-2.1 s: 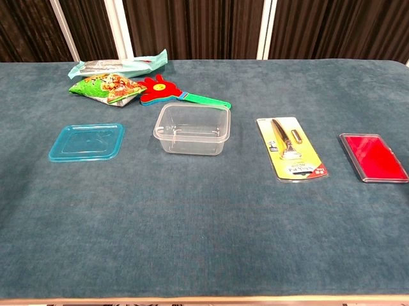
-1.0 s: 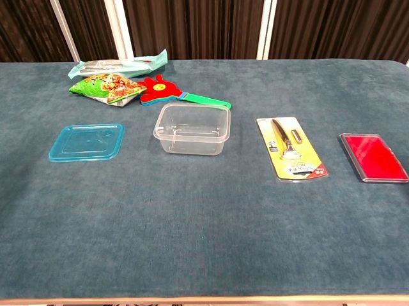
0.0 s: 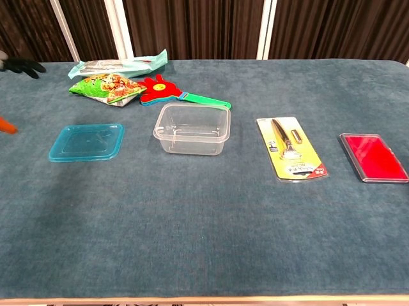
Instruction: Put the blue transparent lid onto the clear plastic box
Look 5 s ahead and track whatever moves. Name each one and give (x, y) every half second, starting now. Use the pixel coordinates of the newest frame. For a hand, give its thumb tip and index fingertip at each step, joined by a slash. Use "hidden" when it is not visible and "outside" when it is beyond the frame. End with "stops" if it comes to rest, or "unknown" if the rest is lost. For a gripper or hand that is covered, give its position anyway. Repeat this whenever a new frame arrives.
blue transparent lid: (88, 142) (88, 142) (88, 142) (88, 142) (88, 142) (88, 142) (88, 142) (86, 141) (86, 128) (117, 95) (169, 93)
five-fingered robot hand: (16, 131)/(38, 78) (43, 148)/(63, 100) (62, 157)/(82, 111) (72, 160)/(91, 116) (75, 164)/(95, 121) (77, 166)/(97, 123) (77, 166)/(97, 124) (77, 164)/(94, 122) (78, 150)/(91, 110) (108, 118)/(123, 76) (159, 118)/(174, 74)

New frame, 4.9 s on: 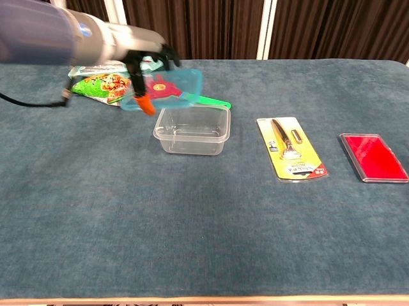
blue transparent lid: (162, 89) (194, 110) (194, 115) (192, 119) stops
five-fingered robot hand: (153, 113)/(168, 69) (186, 134)/(197, 91) (185, 138)/(198, 95) (183, 143)/(197, 99) (184, 144)/(198, 101) (184, 145)/(197, 102) (184, 147)/(197, 103) (183, 146)/(198, 103) (181, 145)/(198, 102) (180, 148)/(200, 101) (178, 138)/(201, 84)

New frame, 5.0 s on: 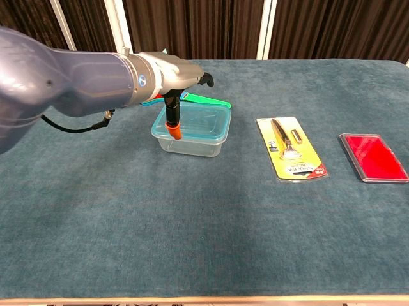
five-fingered robot hand: (178, 138)/(201, 84) (189, 115)/(204, 78) (210, 85)/(204, 83) (206, 87)/(203, 85) (217, 97)/(212, 95) (221, 103)/(217, 100) (222, 109)/(218, 105) (224, 113)/(219, 109) (224, 112)/(220, 109) (225, 104)/(220, 102) (208, 110)/(201, 106)

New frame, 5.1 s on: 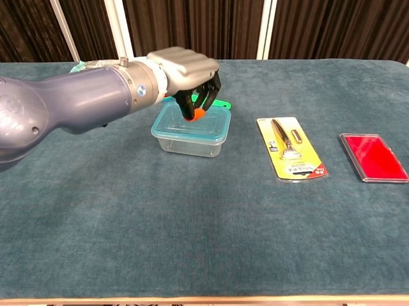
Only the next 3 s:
five-fingered robot hand: (203, 112)/(196, 107) (210, 126)/(203, 122) (214, 133)/(207, 129) (215, 137)/(206, 133) (213, 139)/(204, 134) (191, 88)/(193, 69) outside

